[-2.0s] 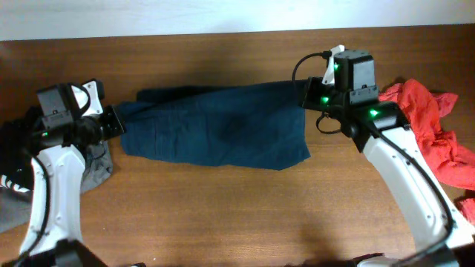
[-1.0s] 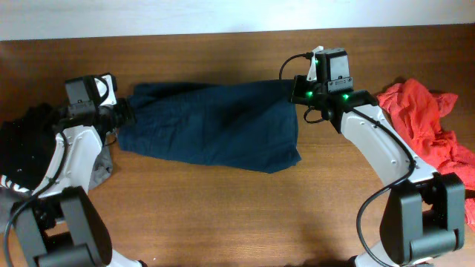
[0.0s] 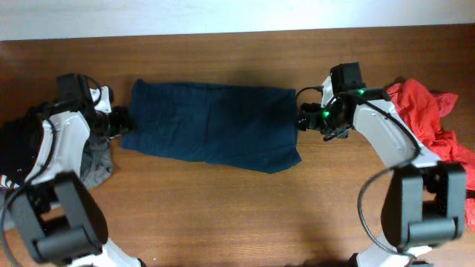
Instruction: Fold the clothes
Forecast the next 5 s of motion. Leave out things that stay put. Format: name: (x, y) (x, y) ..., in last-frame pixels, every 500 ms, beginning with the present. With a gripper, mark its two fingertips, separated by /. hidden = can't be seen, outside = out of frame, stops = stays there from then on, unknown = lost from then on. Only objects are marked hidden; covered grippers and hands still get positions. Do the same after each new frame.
navy blue shorts: (215, 125) (220, 125) (229, 126) (237, 128) (239, 128) (237, 127) (237, 127) (237, 128) (237, 128) (239, 128) (244, 128)
robot's left gripper: (116, 134)/(136, 126) (142, 134)/(146, 132) (155, 135)/(156, 135) (150, 126)/(152, 126) (201, 98)/(201, 98) (189, 109)/(189, 109) (166, 117)/(166, 117) (138, 116)/(159, 113) (147, 128)/(168, 123) (161, 120)/(177, 114) (179, 119)/(179, 119)
robot's right gripper: (295, 125)/(321, 130) (290, 136)/(290, 136) (323, 147)/(323, 147) (336, 125)/(343, 127) (288, 109)/(288, 109) (290, 118)/(290, 118) (329, 127)/(332, 127) (325, 110)/(337, 114) (286, 129)/(302, 129) (279, 145)/(294, 146) (280, 146)/(294, 147)

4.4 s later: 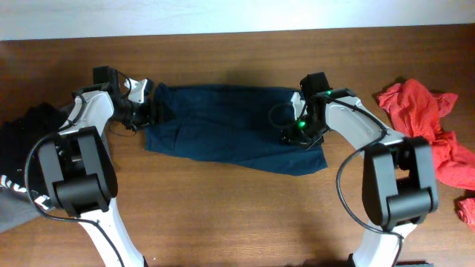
navy blue shorts: (237, 128) (243, 128) (249, 128) (252, 129) (251, 132) (246, 138) (241, 143) (248, 153) (245, 151) (230, 144) (217, 139)
robot's left gripper: (158, 122)/(176, 116) (178, 119)/(178, 119) (178, 118)/(190, 113) (184, 118)/(187, 117) (180, 127)/(180, 127) (132, 102)/(133, 102) (190, 91)/(190, 92) (224, 112)/(224, 112) (216, 111)/(217, 112) (165, 87)/(166, 88) (191, 94)/(191, 94)
robot's right gripper: (279, 143)/(294, 144) (280, 146)/(294, 147) (280, 147)/(293, 148) (280, 147)/(293, 148) (282, 148)/(292, 149) (285, 137)/(298, 137) (306, 134)/(320, 137) (325, 133)/(341, 139) (336, 133)/(353, 142) stops

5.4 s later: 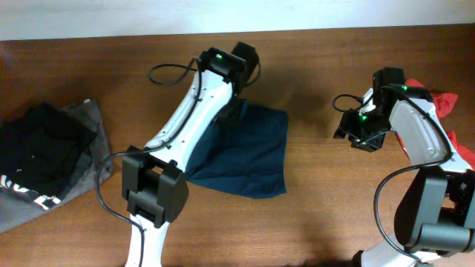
navy blue shorts: (237, 149) (240, 153) (234, 148) (231, 145) (237, 148) (246, 152) (250, 155) stops
robot's left gripper: (213, 118)/(214, 118) (216, 118)/(217, 118) (182, 96)/(183, 96) (176, 89)/(177, 89) (228, 120)/(228, 120) (259, 136)/(270, 141) (262, 148)/(266, 150) (279, 148)/(284, 151) (203, 94)/(210, 96) (219, 111)/(221, 111) (222, 121)/(223, 122)
robot's right gripper: (334, 137)/(351, 145) (334, 137)/(351, 145) (334, 137)/(351, 145) (334, 137)/(351, 145) (334, 138)/(351, 146) (334, 138)/(351, 146) (334, 138)/(351, 146) (334, 138)/(351, 146) (288, 131)/(295, 131) (251, 160)/(256, 157) (286, 177)/(291, 176)

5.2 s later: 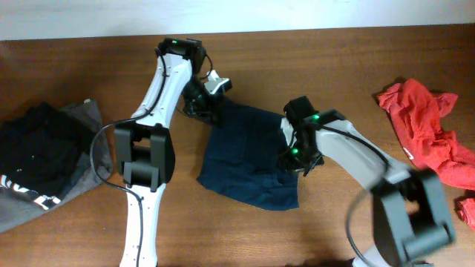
navy blue shorts: (252, 156) (252, 156) (252, 156) (252, 156) (257, 159) (207, 147) (107, 118) (48, 139) (53, 147) stops
robot's left gripper: (219, 124)/(221, 124) (225, 113)/(227, 113) (206, 117)/(219, 118) (200, 134)/(219, 131) (225, 147)/(235, 144) (224, 146)/(224, 146) (100, 112)/(101, 112) (9, 149)/(10, 148) outside/(18, 157) outside outside
robot's right gripper: (286, 167)/(291, 166) (273, 133)/(277, 132) (279, 154)/(283, 154) (280, 155)/(283, 155) (280, 155)/(284, 155) (281, 152)/(286, 152) (283, 128)/(289, 127) (284, 134)/(290, 133) (286, 141)/(292, 140) stops

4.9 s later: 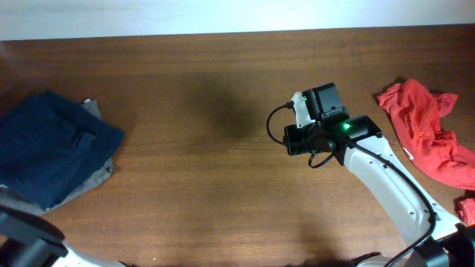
navy blue shorts: (53, 148) (60, 142) (71, 135) (84, 128) (101, 124) (106, 122) stops
black garment with white print: (43, 154) (45, 153) (56, 148) (69, 143) (85, 136) (92, 133) stops
gray garment: (47, 165) (49, 164) (58, 158) (69, 152) (86, 145) (93, 142) stops
robot's left gripper: outside (28, 159)/(28, 159) (42, 151)/(42, 151) (63, 139)/(63, 139) (90, 125)/(90, 125) (59, 100)/(79, 92) (98, 112)/(143, 112) stops
robot's right gripper: (285, 140)/(291, 139) (284, 141)/(290, 140) (285, 144)/(291, 143) (285, 143)/(291, 143) (285, 144)/(291, 144) (284, 143)/(291, 142) (287, 119)/(312, 114) (316, 134)/(359, 123) (315, 135)/(358, 125) (354, 137)/(402, 137) (341, 174)/(380, 176)

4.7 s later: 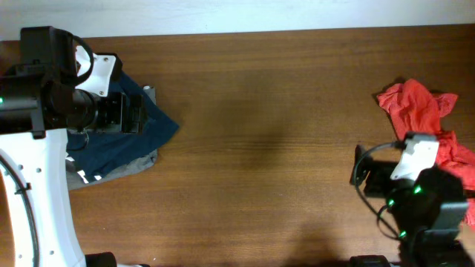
robot's left gripper: (99, 114)/(144, 115) (99, 114)/(144, 115) (99, 114)/(144, 115) (99, 114)/(144, 115) (88, 80)/(140, 88) (100, 128)/(150, 136) (120, 174)/(163, 180) (128, 174)/(169, 180) (136, 169)/(176, 177) stops
robot's right gripper: (357, 150)/(401, 154) (335, 176)/(372, 176) (328, 175)/(364, 172) stops

